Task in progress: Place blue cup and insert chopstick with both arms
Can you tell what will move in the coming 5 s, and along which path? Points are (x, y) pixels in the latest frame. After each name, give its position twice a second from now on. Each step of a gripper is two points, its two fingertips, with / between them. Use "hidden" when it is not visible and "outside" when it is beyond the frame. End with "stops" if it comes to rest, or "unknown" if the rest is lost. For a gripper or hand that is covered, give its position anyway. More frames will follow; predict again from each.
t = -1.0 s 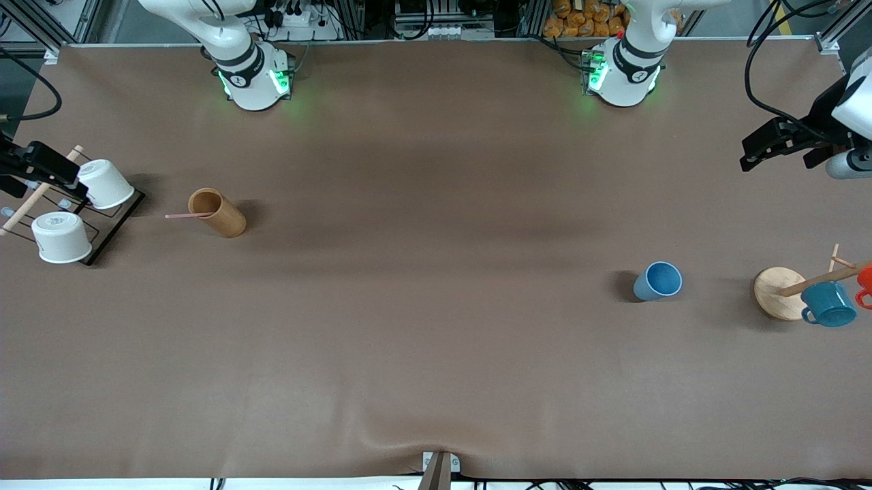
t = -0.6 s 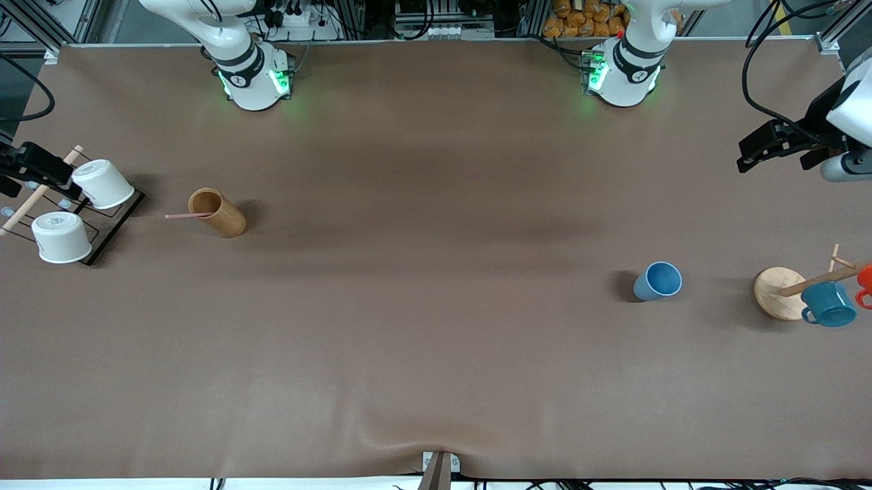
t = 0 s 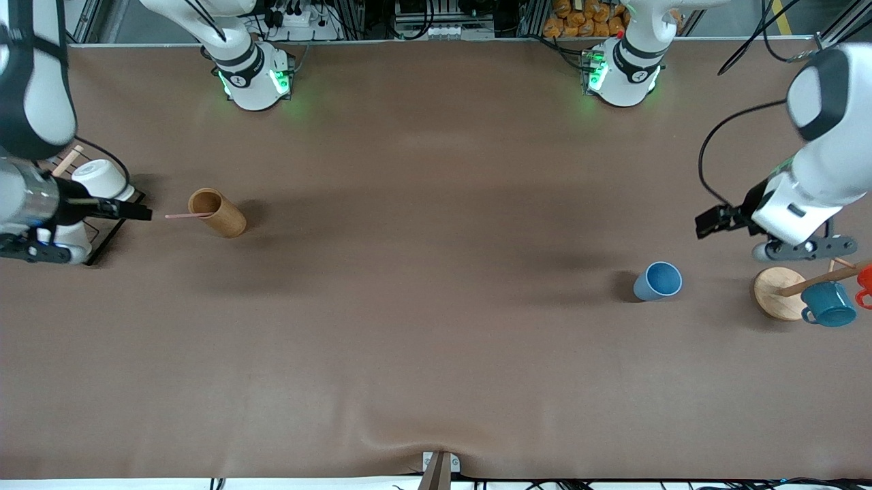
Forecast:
blue cup: (658, 282) (658, 282) (658, 282) (656, 282) (615, 277) (539, 258) (473, 231) (447, 218) (441, 214) stops
pink chopstick: (196, 215) (196, 215) (196, 215) (196, 213) (183, 201) (186, 195) (238, 202) (285, 203) (337, 200) (383, 197) (430, 195)
robot's left gripper: (700, 236)/(748, 232) (674, 264)/(715, 261) (663, 278)/(693, 276) (669, 278)/(674, 278) (634, 281)/(636, 281) (554, 259)/(556, 259) (485, 227)/(486, 227) (458, 214)/(459, 214) (454, 213)/(470, 211) (459, 227)/(500, 219) (520, 242)/(562, 226)
robot's right gripper: (106, 210)/(149, 215) (152, 210)/(179, 214) (170, 211)/(181, 214) (173, 211)/(177, 212) (137, 194)/(141, 195) (144, 184)/(149, 184) (205, 193)/(209, 194) (261, 197)/(265, 199) (306, 186)/(310, 188) (361, 180)/(365, 182) (410, 177)/(414, 180)

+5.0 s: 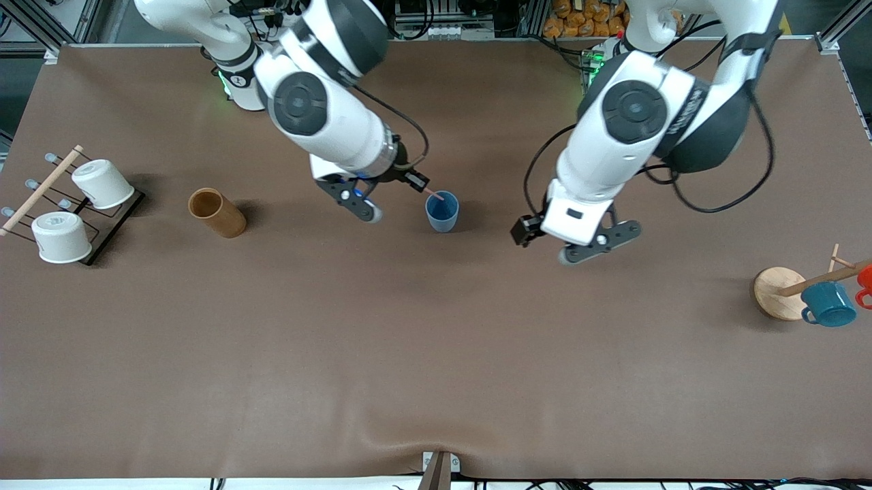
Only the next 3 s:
robot's left gripper: (525, 242)/(567, 225) (584, 229)/(629, 211) (670, 206)/(724, 197) (744, 188)/(801, 186) (744, 180)/(802, 179) stops
robot's right gripper: (413, 177)/(416, 180) (428, 180)/(436, 185) (382, 178)/(412, 205) (269, 202)/(304, 231) (147, 233)/(190, 245) (61, 207)/(115, 205) (54, 174)/(108, 172)

